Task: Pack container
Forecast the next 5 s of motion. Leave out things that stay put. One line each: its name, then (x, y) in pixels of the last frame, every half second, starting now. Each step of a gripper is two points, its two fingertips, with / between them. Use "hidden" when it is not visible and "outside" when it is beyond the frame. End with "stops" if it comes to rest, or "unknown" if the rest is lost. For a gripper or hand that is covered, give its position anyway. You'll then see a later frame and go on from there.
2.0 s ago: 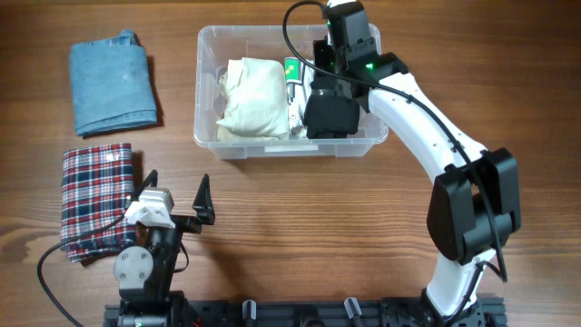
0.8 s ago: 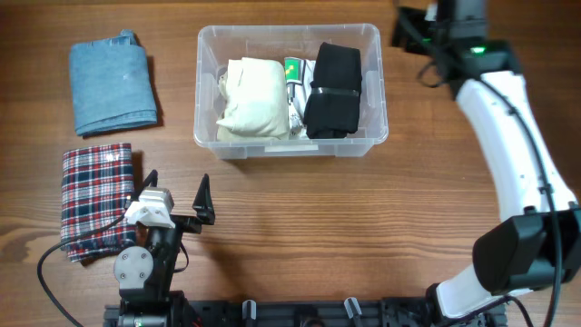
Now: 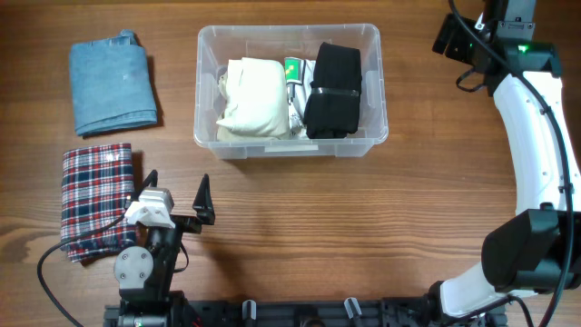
folded plaid cloth: (99, 202) (99, 202) (99, 202) (99, 202) (99, 202) (99, 202) (102, 200) (116, 194) (122, 192) (122, 192) (127, 191)
robot's left gripper: (157, 171)/(205, 176) (157, 171)/(205, 176) (137, 161)/(189, 162) (85, 176)/(136, 154) (38, 207)/(66, 162) (39, 203)/(68, 166) (61, 213)/(88, 178) (89, 206)/(108, 172) (65, 200)/(92, 169) (88, 196)/(111, 169) (106, 200)/(123, 171)

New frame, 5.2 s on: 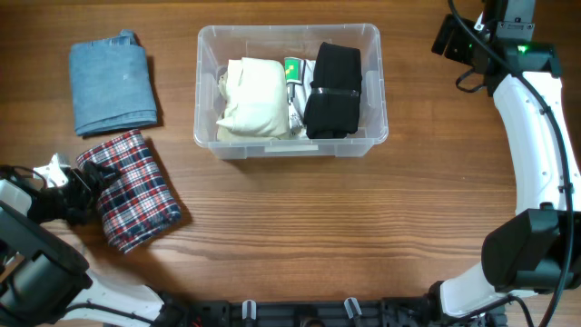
folded plaid cloth: (129, 191) (132, 186) (117, 120) (174, 66) (273, 55) (276, 72) (276, 76) (275, 80) (267, 82) (254, 84) (253, 88)
robot's left gripper: (108, 199)/(123, 173) (115, 184)/(116, 182) (77, 131)/(77, 129) (179, 51)/(181, 51) (265, 48)/(268, 47) (265, 64)/(268, 63) (267, 72)/(272, 70) (248, 73)/(273, 63) (251, 81)/(259, 78) (230, 85)/(231, 84) (226, 97)/(248, 90)

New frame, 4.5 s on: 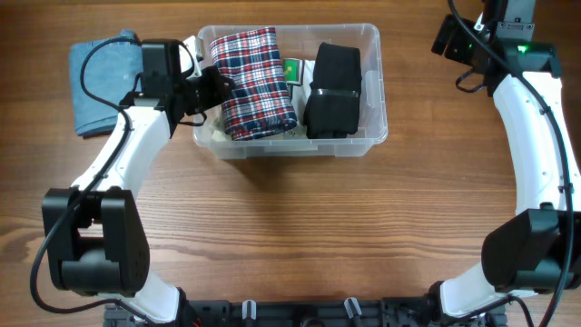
folded plaid cloth: (253, 84) (253, 88) (253, 90) (253, 91) (248, 90) (245, 90) (247, 90) (246, 90) (244, 90) (243, 90) (235, 89)
clear plastic bin: (290, 91) (287, 93) (286, 94) (286, 94) (286, 94) (286, 94) (286, 94) (286, 94) (286, 94) (286, 94) (278, 95)
robot's left gripper: (230, 85)/(231, 84) (226, 96)/(248, 89) (219, 65)/(238, 61) (274, 89)/(274, 89) (250, 113)/(250, 113) (234, 117)/(235, 117) (285, 72)/(289, 72) (297, 100)/(301, 100) (280, 115)/(285, 115) (273, 118)/(279, 118) (260, 117)/(270, 118)

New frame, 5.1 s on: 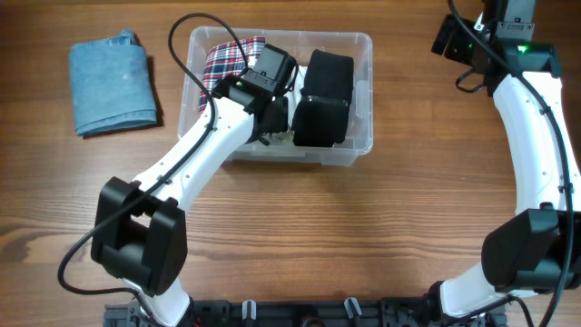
robot's left gripper: (258, 117)/(272, 117) (253, 78)/(268, 77) (254, 108)/(257, 108) (256, 45)/(262, 44) (252, 61)/(261, 60) (234, 60)/(244, 59) (234, 122)/(239, 122) (220, 125)/(223, 124) (108, 68)/(160, 47) (85, 76)/(85, 76) (94, 103)/(94, 103)

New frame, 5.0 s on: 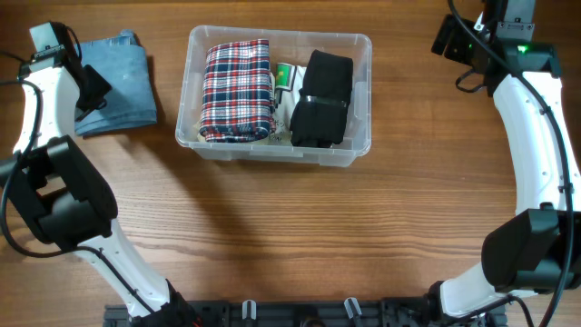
folded blue jeans: (113, 84) (113, 84) (114, 88) (117, 89) (119, 89) (119, 89) (119, 89) (121, 88) (128, 83) (111, 41) (233, 41)
robot's left gripper: (94, 103)/(94, 103) (95, 94)/(95, 94) (114, 114)/(114, 114) (135, 94)/(135, 94) (51, 118)/(80, 86) (71, 122)/(88, 93) (72, 117)/(90, 92) (93, 104)/(111, 82) (111, 98)/(111, 97) (75, 43)/(76, 42) (208, 14)/(209, 14)

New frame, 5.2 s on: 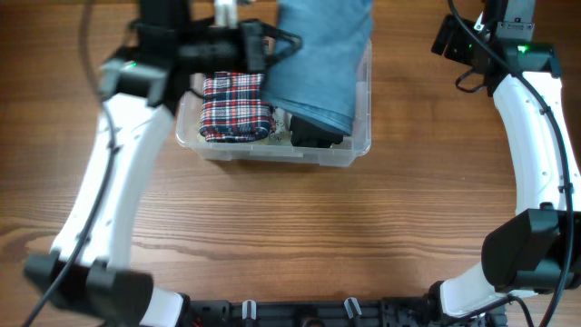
folded blue jeans: (321, 55) (329, 60) (330, 66) (331, 72) (327, 79) (321, 88) (314, 93) stops
robot's left gripper: (295, 42)/(296, 42) (316, 46)/(318, 45) (323, 57)/(326, 56) (315, 67)/(317, 66) (306, 78)/(312, 74) (289, 97)/(301, 90) (280, 63)/(301, 58) (328, 48)/(328, 48) (328, 65)/(328, 65) (336, 74)/(336, 74) (343, 61)/(343, 61)

